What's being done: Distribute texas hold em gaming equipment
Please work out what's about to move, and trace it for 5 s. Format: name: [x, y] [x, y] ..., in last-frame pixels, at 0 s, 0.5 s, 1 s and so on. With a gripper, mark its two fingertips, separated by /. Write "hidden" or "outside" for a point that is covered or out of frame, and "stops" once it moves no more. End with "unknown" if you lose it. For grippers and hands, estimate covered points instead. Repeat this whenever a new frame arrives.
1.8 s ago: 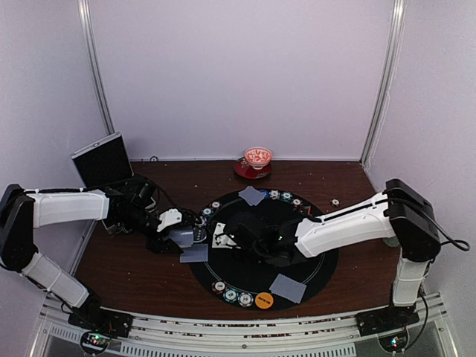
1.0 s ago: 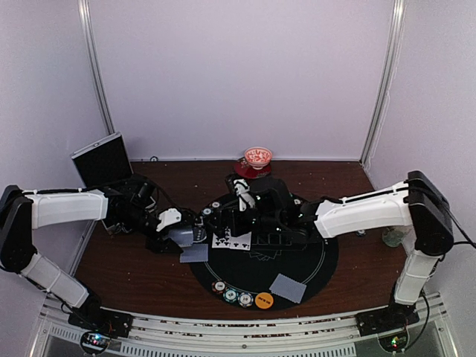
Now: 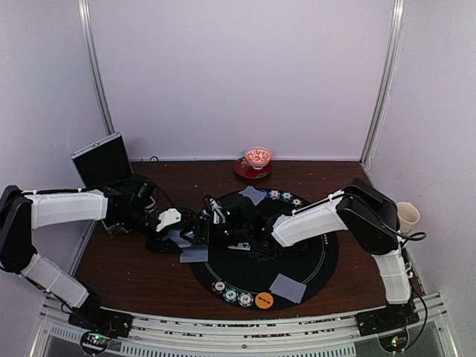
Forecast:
red face card: [181, 237] [185, 236] [191, 234] [208, 230] hidden hidden [245, 226] [243, 228] [242, 231] [242, 236] [242, 239]
right gripper: [180, 233]/[187, 241] [185, 232]/[189, 238] [193, 231]/[195, 235] [217, 222]/[220, 227] [248, 208]/[253, 214] [231, 220]/[234, 224] [236, 228]/[239, 231] [235, 231]/[238, 234] [235, 234]/[238, 238] [234, 238]/[237, 242] [229, 240]/[234, 245]

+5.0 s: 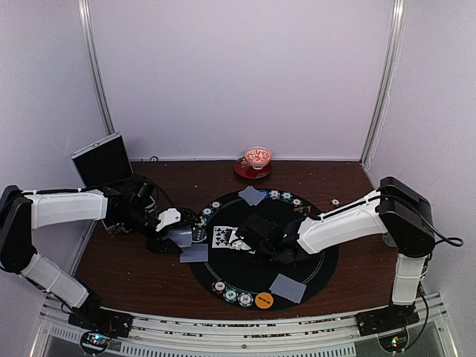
red face card: [242, 239] [260, 237] stops
right gripper: [229, 240]/[234, 245] [234, 231]/[252, 246] [211, 225]/[224, 240] [221, 212]/[229, 227] [242, 210]/[252, 220] [269, 213]/[285, 217] [285, 216]/[305, 216] [286, 214]/[303, 215] [290, 215]/[305, 216] [279, 215]/[294, 216] [267, 215]/[282, 216]

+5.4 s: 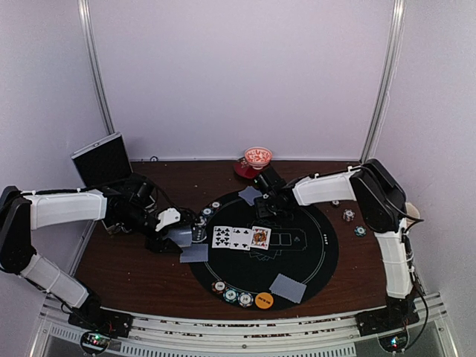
blue-backed playing card: [179, 237] [179, 237] [179, 237] [179, 237] [179, 237] [179, 237] [179, 237] [181, 236] [183, 236] [188, 236] [203, 233]
right gripper: [257, 216]/[273, 216] [254, 214]/[272, 214] [250, 209]/[268, 211] [219, 218]/[230, 231] [197, 227]/[208, 239] [178, 233]/[189, 244] [179, 229]/[191, 239] [182, 228]/[191, 237] [186, 227]/[192, 234] [193, 228]/[197, 233] [211, 228]/[214, 232]

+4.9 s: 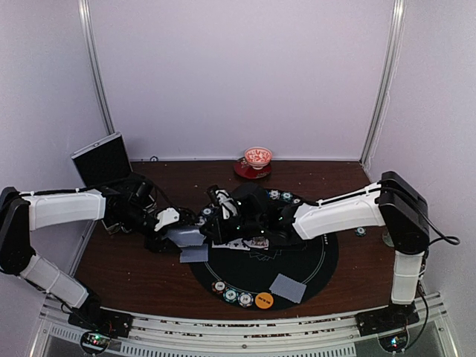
blue-backed playing card: [193, 236] [232, 227] [268, 229] [287, 232] [284, 232] [281, 233] [280, 234] [280, 234] [280, 235] [280, 235] [277, 237]
right gripper: [200, 229]/[203, 234] [242, 223]/[245, 228] [276, 229]/[278, 233] [293, 233]/[295, 238] [291, 235]/[292, 239] [287, 238]/[289, 243] [284, 239]/[285, 248] [276, 230]/[281, 242] [269, 226]/[276, 237] [264, 230]/[271, 239] [258, 233]/[265, 241]

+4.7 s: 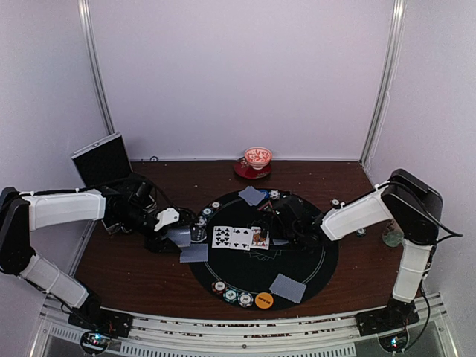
blue-backed playing card: [178, 237] [178, 237] [178, 237] [178, 237] [179, 237] [187, 239] [207, 246] [220, 236] [279, 228] [288, 231] [293, 234]
right gripper: [262, 232]/[269, 239] [254, 234]/[261, 242] [228, 231]/[240, 244] [198, 232]/[211, 246] [177, 233]/[189, 245] [188, 233]/[195, 240] [210, 236]/[213, 240] [225, 226]/[228, 230] [289, 224]/[291, 229] [297, 230]/[297, 237] [301, 233]/[299, 242]

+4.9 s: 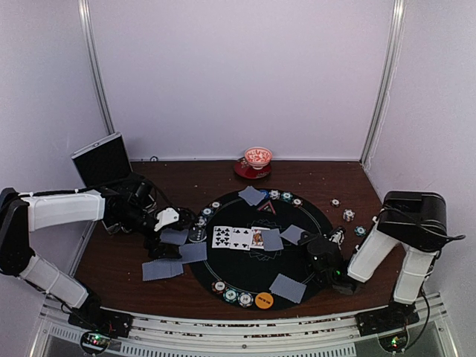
blue-backed playing card: [294, 234] [289, 234] [287, 236] [287, 238] [284, 239] [284, 239] hidden hidden hidden [285, 239] [285, 239]
small stack of blue-backed cards: [162, 268] [162, 268] [162, 268] [162, 268] [162, 268] [162, 268] [162, 268] [161, 271] [160, 275] [156, 280] [156, 280]
blue-backed card pair: [194, 253] [194, 253] [194, 253] [194, 253] [194, 253] [194, 253] [194, 253] hidden hidden [174, 271] [174, 271]
left gripper: [182, 229]/[181, 257] [182, 229]/[181, 257] [182, 229]/[181, 257] [182, 228]/[181, 257] [182, 228]/[181, 256] [179, 221]/[176, 247] [169, 209]/[172, 236] [159, 208]/[164, 234] [152, 211]/[158, 235] [164, 203]/[166, 229] [173, 191]/[175, 220]
right gripper: [301, 234]/[300, 242] [298, 228]/[296, 240] [293, 228]/[292, 241] [291, 230]/[289, 243] [288, 230]/[285, 243] [273, 222]/[272, 236] [208, 238]/[213, 254] [174, 250]/[181, 265] [157, 258]/[165, 272] [164, 262]/[173, 277] [212, 240]/[219, 256]

